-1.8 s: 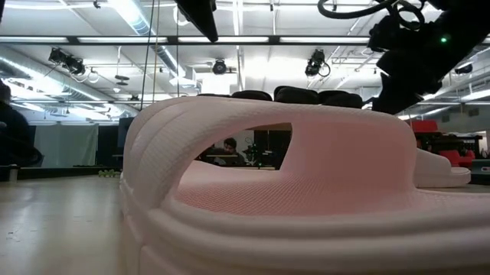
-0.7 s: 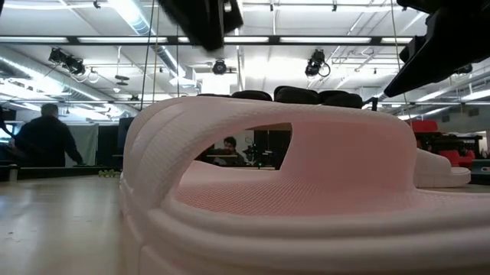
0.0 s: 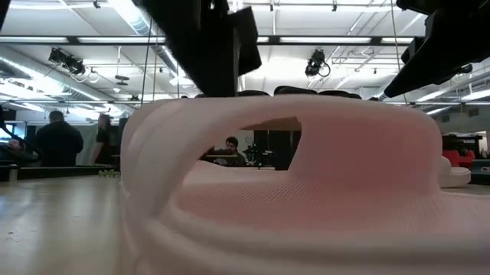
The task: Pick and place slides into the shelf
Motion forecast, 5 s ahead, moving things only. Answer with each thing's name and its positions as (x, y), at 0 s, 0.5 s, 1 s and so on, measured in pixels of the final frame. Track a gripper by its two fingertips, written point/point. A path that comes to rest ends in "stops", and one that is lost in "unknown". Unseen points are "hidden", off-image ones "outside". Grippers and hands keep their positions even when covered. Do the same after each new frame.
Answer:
pink slide sandal: (317, 194) (315, 199) (312, 200) (312, 199) (312, 198) (312, 197) (328, 184) (393, 116) (417, 76) hidden hidden
robot's left gripper: (220, 98)/(181, 32) (208, 139)/(192, 110) (198, 143)/(177, 110) (195, 92)/(182, 59) (232, 54)/outside (229, 125)/(207, 51) (269, 73)/outside (383, 35)/(384, 29) (445, 12)/(447, 9) outside outside
robot's right gripper: (392, 91)/(387, 95) (392, 92)/(387, 96) (393, 93)/(388, 97) (393, 93)/(388, 97) (393, 93)/(388, 97) (393, 93)/(388, 97) (391, 94)/(387, 97) (390, 93)/(387, 97) (395, 75)/(394, 80) (441, 12)/(434, 23) (438, 15)/(431, 25)

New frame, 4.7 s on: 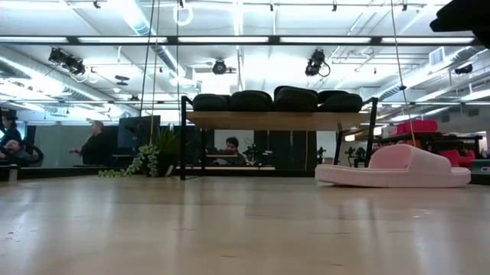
pink slide sandal: hidden hidden hidden hidden (204, 5) (205, 4) (207, 2) (207, 1) (204, 0) (204, 0) (216, 0)
robot's right gripper: (440, 16)/(433, 26) outside/(418, 8) outside outside outside outside outside outside outside outside outside

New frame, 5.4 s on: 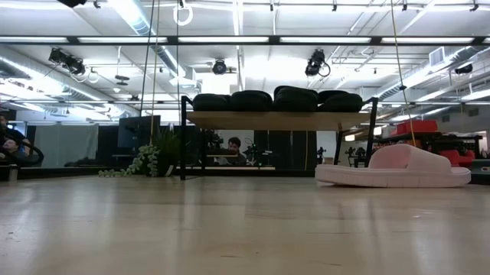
pink slide sandal: hidden hidden (385, 5) (411, 4) (423, 1) hidden hidden hidden hidden hidden hidden
robot's left gripper: outside outside (303, 44)/(307, 31) (332, 71)/(338, 64) outside outside outside outside outside outside outside

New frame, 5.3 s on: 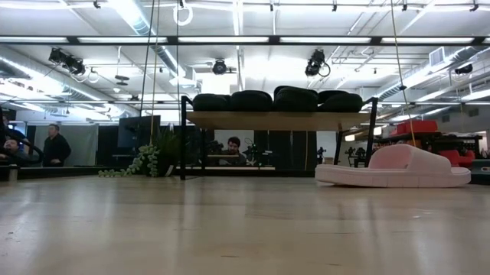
pink slide sandal: hidden hidden hidden (259, 37) (272, 96) (279, 147) (274, 156) (269, 156) (265, 155) (247, 134) (268, 143)
robot's left gripper: outside outside outside (256, 7)/(256, 7) (263, 127)/(264, 128) (270, 150)/(270, 151) (267, 152)/(268, 155) (266, 153)/(267, 155) (271, 142)/(273, 145) (250, 99)/(252, 101) (266, 87)/(271, 93)
robot's right gripper: outside outside outside outside outside outside (358, 82)/(343, 81) (297, 157)/(294, 144) (285, 163)/(285, 162) (283, 146)/(283, 146) (288, 120)/(288, 120)

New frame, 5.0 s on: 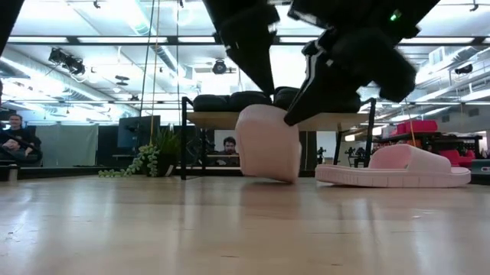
pink slide sandal: (268, 143) (271, 152) (273, 162) (271, 165) stops
robot's left gripper: (266, 87)/(271, 93) (240, 29)/(240, 29) outside outside outside outside outside (301, 100)/(298, 104) (333, 137)/(332, 140) (316, 165)/(313, 168) (317, 160)/(315, 161)
robot's right gripper: (288, 120)/(288, 120) (286, 126)/(286, 126) (285, 155)/(285, 155) (280, 160)/(280, 160) (285, 164)/(283, 160) (307, 142)/(305, 138) (409, 70)/(404, 78) (417, 81)/(416, 85) (440, 88)/(438, 90) outside outside

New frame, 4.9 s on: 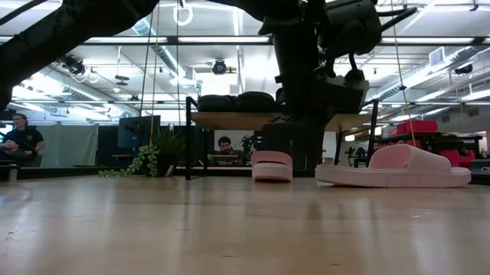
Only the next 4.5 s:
pink slide sandal: (272, 167) (272, 167) (272, 167) (272, 167) (272, 167) (268, 167) (262, 167) stops
pink slide sandal: (394, 170) (394, 170) (396, 169) (386, 169) (350, 155) (280, 138) (207, 142) (204, 133) (191, 135) (176, 141)
robot's left gripper: (316, 160)/(315, 161) (334, 154)/(323, 164) (323, 162)/(313, 173) (333, 176)/(326, 185) (331, 147)/(330, 149) (213, 121)/(213, 124) (175, 126)/(176, 129) (176, 116)/(176, 118) (197, 84)/(199, 85) (158, 133)/(159, 136)
robot's right gripper: outside outside outside outside outside outside outside outside/(483, 48) (427, 48)/(423, 52) (384, 66)/(383, 67)

